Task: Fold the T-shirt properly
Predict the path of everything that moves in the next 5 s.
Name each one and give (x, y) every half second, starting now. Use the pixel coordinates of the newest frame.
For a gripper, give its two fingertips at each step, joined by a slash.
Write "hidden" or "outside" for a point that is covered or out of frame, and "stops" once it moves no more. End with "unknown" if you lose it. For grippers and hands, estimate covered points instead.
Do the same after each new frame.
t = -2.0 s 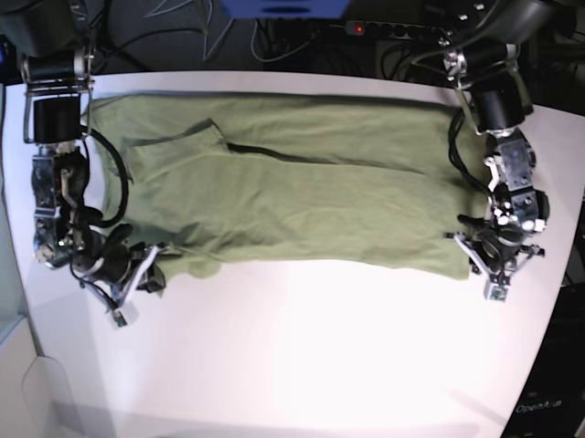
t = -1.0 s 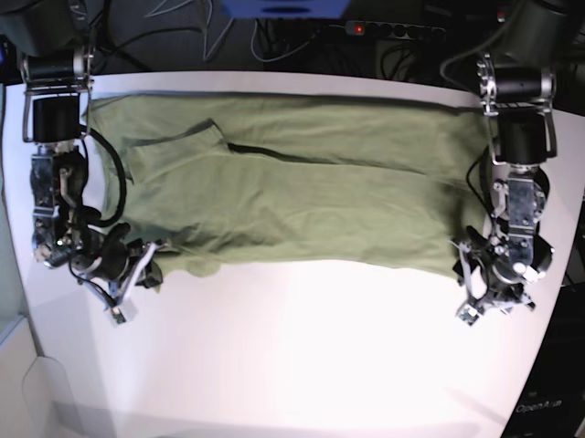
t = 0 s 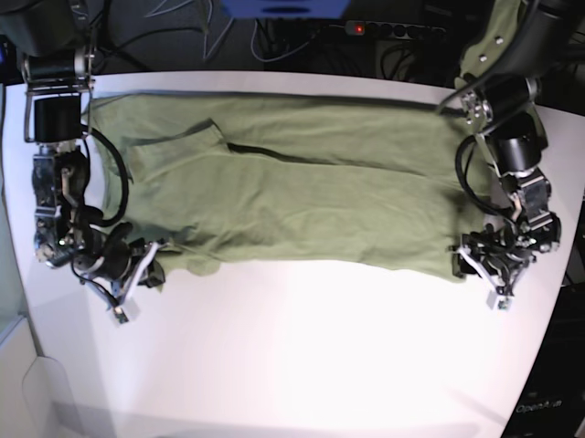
green T-shirt: (289, 181) (289, 181) (289, 181) (289, 181) (292, 178) (296, 167) (300, 156) (299, 151) (297, 148) stops
robot's left gripper: (477, 277)/(455, 273) (481, 276)/(460, 275) (469, 270)/(448, 270) (458, 268)/(455, 268) (474, 266)/(471, 266) (484, 257)/(481, 257) (492, 224)/(488, 223) (528, 186)/(525, 186) (541, 158)/(538, 158) (539, 153)/(535, 153) (538, 153)/(534, 153)
robot's right gripper: (165, 284)/(163, 285) (165, 284)/(163, 285) (165, 284)/(163, 285) (165, 284)/(163, 285) (167, 283)/(166, 284) (157, 263)/(156, 264) (148, 210)/(146, 211) (156, 161)/(154, 162) (158, 135)/(156, 136) (157, 132)/(155, 133) (160, 114)/(142, 121)

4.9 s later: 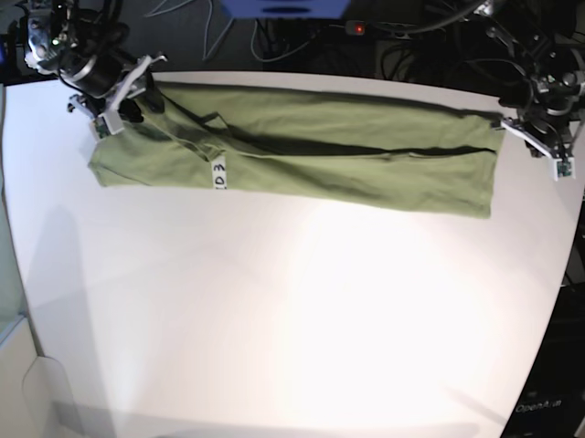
green T-shirt: (296, 147) (296, 147) (296, 147) (298, 148) (302, 151) (302, 151) (302, 151) (302, 151) (302, 151) (303, 148) (307, 158)
robot's left gripper: (538, 153)/(534, 153) (538, 153)/(535, 153) (528, 153)/(524, 153) (528, 168)/(524, 168) (539, 171)/(515, 175) (523, 161)/(501, 164) (513, 169)/(492, 171) (511, 175)/(490, 177) (499, 178)/(480, 182) (488, 175)/(485, 175) (509, 206)/(505, 206)
robot's right gripper: (163, 114)/(146, 121) (123, 122)/(104, 127) (115, 154)/(114, 155) (123, 157)/(121, 158) (129, 163)/(127, 163) stops

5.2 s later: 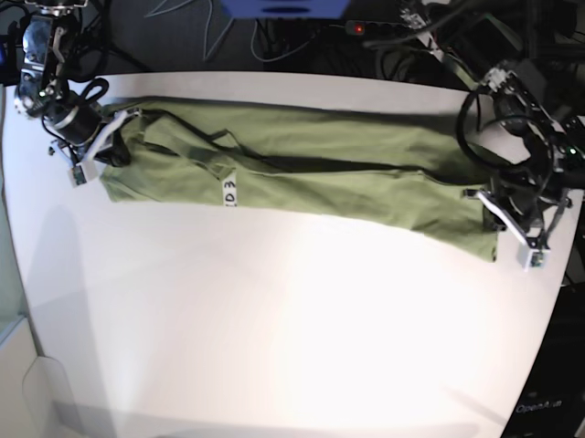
green T-shirt: (309, 165) (279, 162) (253, 159) (242, 155) stops
robot's left gripper: (495, 224)/(491, 224) (422, 227)/(418, 226) (339, 224)/(335, 225) (294, 201)/(290, 203) (295, 197)/(291, 199) (261, 203)/(257, 204) (273, 200)/(256, 202) (312, 188)/(296, 192) (309, 172)/(307, 172) (269, 157)/(267, 157) (350, 195)/(348, 196)
robot's right gripper: (129, 163)/(128, 163) (130, 166)/(129, 166) (130, 166)/(129, 166) (136, 165)/(135, 166) (140, 166)/(138, 166) stops

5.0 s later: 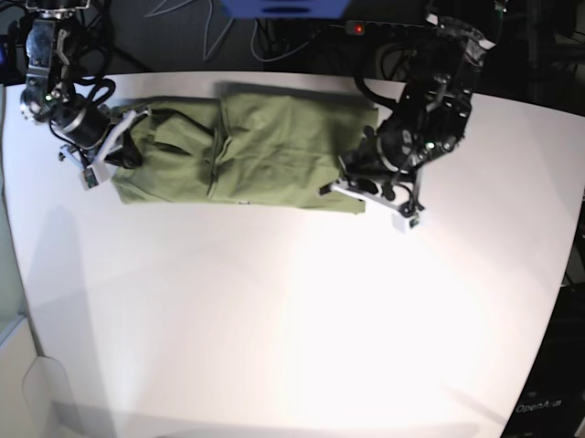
green T-shirt: (243, 151) (243, 153) (241, 156) (241, 156) (242, 157) (243, 159) (257, 173) (285, 171) (297, 173) (298, 173) (301, 177)
robot's left gripper: (347, 195)/(345, 196) (360, 179)/(358, 179) (361, 181)/(359, 181) (362, 181)/(360, 181) (361, 181)/(360, 181) (360, 181)/(359, 182) (359, 185)/(357, 186) (359, 186)/(357, 187) (354, 191)/(353, 192) (390, 186)/(389, 187) (375, 187)/(374, 188)
robot's right gripper: (141, 164)/(140, 164) (139, 165)/(138, 165) (101, 173)/(78, 183) (139, 153)/(91, 164) (156, 158)/(113, 163) (140, 167)/(136, 167) (155, 193)/(151, 195) (255, 190)/(252, 193) (272, 196)/(269, 199) (271, 196)/(268, 198) (312, 190)/(309, 193)

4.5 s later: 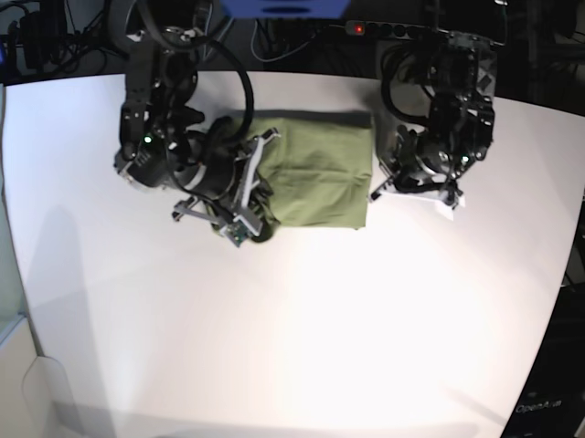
green T-shirt: (298, 173) (302, 177) (305, 181) (305, 180) (305, 180) (308, 179) (304, 178) (304, 179) (304, 179) (306, 181) (319, 187)
robot's left gripper: (390, 182)/(389, 183) (375, 187)/(373, 188) (376, 188)/(374, 189) (380, 199)/(378, 200) (404, 189)/(403, 191) (403, 189)/(402, 190) (405, 189)/(404, 190) (430, 176)/(429, 177) (397, 172)/(396, 173) (349, 146)/(347, 147) (370, 226)/(369, 227)
robot's right gripper: (271, 195)/(267, 198) (317, 190)/(314, 193) (348, 208)/(345, 212) (339, 200)/(336, 203) (350, 199)/(347, 202) (361, 183)/(359, 186) (396, 150)/(361, 196) (366, 174)/(328, 219) (235, 222)/(232, 224) (229, 199)/(229, 199) (306, 135)/(306, 135)

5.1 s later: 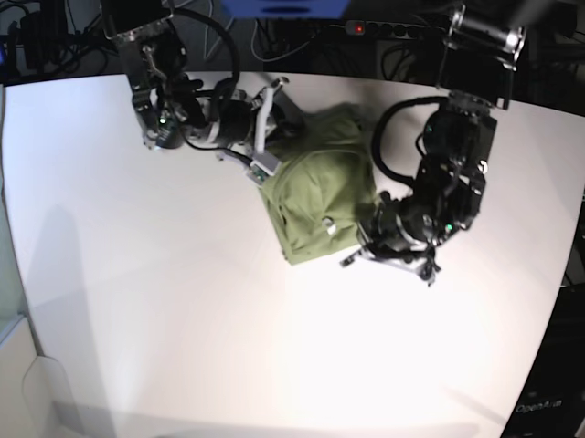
robot's left gripper: (369, 247)/(367, 247) (381, 224)/(380, 225) (402, 199)/(401, 200) (354, 235)/(352, 235) (374, 255)/(373, 256) (332, 265)/(330, 266) (355, 240)/(354, 241) (358, 242)/(357, 243) (359, 245)/(357, 246) (358, 245)/(357, 246) (363, 250)/(361, 251)
robot's right gripper: (303, 132)/(302, 133) (260, 156)/(259, 156) (223, 191)/(223, 192) (266, 149)/(266, 149) (217, 172)/(216, 172) (241, 164)/(241, 165) (289, 151)/(289, 152) (293, 159)/(293, 159) (284, 144)/(284, 145) (271, 145)/(271, 146) (263, 149)/(263, 150)

